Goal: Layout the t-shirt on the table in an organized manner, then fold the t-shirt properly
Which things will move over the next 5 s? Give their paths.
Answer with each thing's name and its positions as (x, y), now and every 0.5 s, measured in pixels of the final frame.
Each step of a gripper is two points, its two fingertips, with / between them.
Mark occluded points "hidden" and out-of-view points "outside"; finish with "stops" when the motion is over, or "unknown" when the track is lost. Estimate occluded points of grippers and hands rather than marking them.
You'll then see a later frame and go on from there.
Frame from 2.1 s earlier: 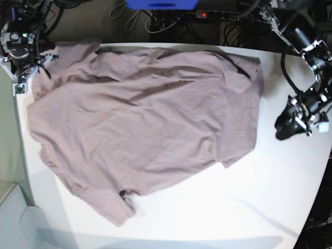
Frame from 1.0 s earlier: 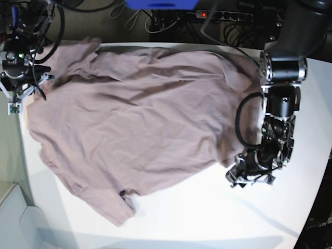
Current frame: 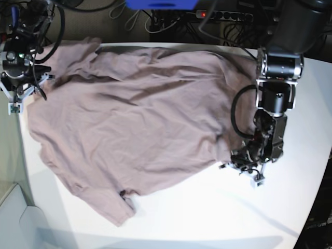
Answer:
pink t-shirt: (137, 118) (140, 119) (152, 123) (163, 125) (170, 125) (174, 125) (175, 125) (173, 124) (168, 121) (161, 118) (159, 118)
robot's left gripper: (233, 160)/(232, 160) (251, 169)/(251, 169) (272, 181)/(271, 182) (296, 190)/(296, 190) (292, 161)/(292, 162) (295, 142)/(295, 142) (294, 148)/(293, 149) (304, 184)/(304, 184) (306, 180)/(306, 180) (281, 191)/(277, 196) (275, 185)/(271, 191)
robot's right gripper: (31, 91)/(19, 90) (31, 90)/(19, 89) (32, 86)/(20, 85) (37, 86)/(25, 84) (65, 135)/(52, 137) (99, 190)/(82, 193) (102, 199)/(86, 198) (83, 170)/(68, 169) (73, 165)/(57, 164) (67, 157)/(50, 157) (61, 184)/(44, 182)

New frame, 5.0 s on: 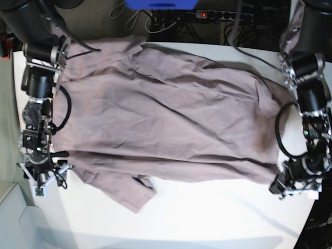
pink t-shirt: (159, 118) (159, 118) (162, 117) (168, 115) (170, 113) (170, 112) (170, 112) (164, 111) (156, 110) (146, 110) (133, 113)
robot's left gripper: (275, 185)/(271, 191) (266, 127)/(266, 127) (271, 120)/(271, 120) (292, 109)/(292, 109) (264, 105)/(264, 105) (274, 128)/(274, 128) (272, 136)/(272, 136) (252, 113)/(252, 113) (240, 99)/(240, 99) (247, 113)/(247, 113) (235, 140)/(235, 140)
robot's right gripper: (61, 184)/(44, 182) (80, 194)/(63, 191) (88, 179)/(72, 177) (62, 165)/(47, 162) (55, 178)/(38, 175) (78, 173)/(59, 171) (109, 158)/(90, 161) (137, 167)/(119, 172) (158, 169)/(141, 173) (105, 175)/(88, 174) (96, 184)/(77, 182)

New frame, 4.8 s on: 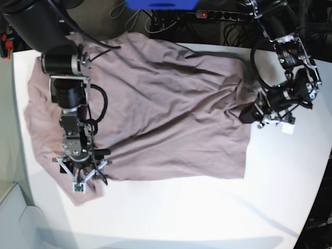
pink t-shirt: (133, 113) (133, 113) (133, 108) (132, 106) (129, 105) (127, 105) (127, 105) (130, 106) (138, 107) (146, 109) (152, 113)
robot's left gripper: (242, 121)/(242, 121) (229, 155)/(229, 155) (220, 133)/(220, 133) (208, 106)/(208, 106) (186, 95)/(186, 95) (196, 103)/(196, 103) (245, 134)/(245, 134) (220, 121)/(220, 121) (252, 154)/(252, 154) (260, 196)/(260, 196) (232, 127)/(231, 127)
robot's right gripper: (94, 177)/(76, 176) (112, 177)/(93, 177) (115, 174)/(97, 174) (120, 172)/(103, 172) (146, 171)/(128, 172) (122, 184)/(104, 184) (117, 177)/(99, 177) (116, 172)/(98, 172) (93, 179)/(73, 178) (76, 140)/(56, 140) (77, 136)/(60, 137)

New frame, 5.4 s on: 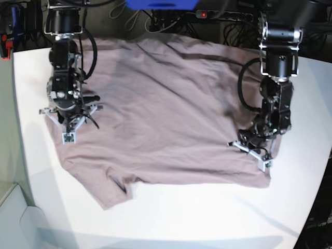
pink t-shirt: (156, 117) (163, 123) (156, 124) (149, 126) (143, 130) (136, 132) (133, 133) (135, 136) (139, 139) (141, 135) (141, 135)
robot's left gripper: (241, 143)/(241, 143) (242, 162)/(242, 162) (236, 174)/(236, 174) (236, 127)/(236, 127) (246, 114)/(246, 114) (221, 126)/(221, 126) (239, 147)/(239, 147) (246, 155)/(246, 155) (263, 150)/(263, 150) (256, 171)/(256, 171) (246, 128)/(246, 128)
robot's right gripper: (76, 127)/(75, 127) (69, 151)/(68, 151) (51, 171)/(51, 171) (78, 145)/(78, 145) (75, 154)/(75, 154) (61, 170)/(60, 170) (69, 121)/(69, 121) (70, 108)/(69, 108) (60, 113)/(60, 113) (60, 109)/(59, 109) (60, 107)/(60, 107)

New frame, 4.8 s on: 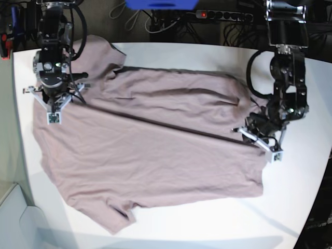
pink t-shirt: (141, 135) (141, 135) (141, 135) (141, 135) (141, 135) (141, 135) (142, 134) (145, 127) stops
robot's left gripper: (245, 143)/(245, 143) (271, 116)/(259, 120) (259, 111)/(249, 115) (260, 104)/(247, 110) (255, 103)/(245, 108) (251, 107)/(250, 108) (263, 92)/(262, 93) (257, 59)/(256, 60) (265, 53)/(257, 60) (275, 48)/(268, 58) (287, 57)/(279, 67)
robot's right gripper: (61, 106)/(60, 106) (61, 107)/(61, 107) (62, 105)/(61, 105) (62, 101)/(62, 101) (62, 105)/(62, 105) (63, 104)/(62, 104) (63, 106)/(63, 106) (63, 105)/(63, 105) (63, 105)/(63, 105) (63, 106)/(62, 106) (80, 110)/(79, 110)

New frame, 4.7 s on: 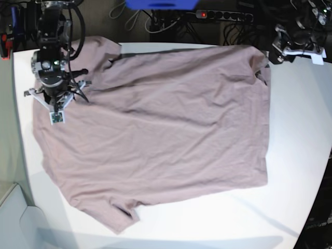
pink t-shirt: (146, 126) (146, 126) (146, 126) (147, 126) (149, 126) (150, 127) (153, 129) (156, 131) stops
robot's left gripper: (281, 53)/(274, 63) (293, 82)/(286, 91) (251, 156)/(251, 156) (251, 167)/(251, 167) (261, 182)/(261, 182) (258, 159)/(258, 159) (264, 158)/(264, 158) (265, 178)/(265, 178) (274, 165)/(274, 165) (311, 106)/(300, 109) (310, 64)/(296, 69)
robot's right gripper: (65, 107)/(64, 107) (96, 111)/(95, 111) (88, 94)/(88, 94) (54, 92)/(54, 92) (25, 80)/(25, 80) (22, 80)/(22, 80) (21, 81)/(21, 81) (23, 71)/(22, 71) (30, 81)/(29, 81) (31, 90)/(31, 90) (36, 91)/(35, 91)

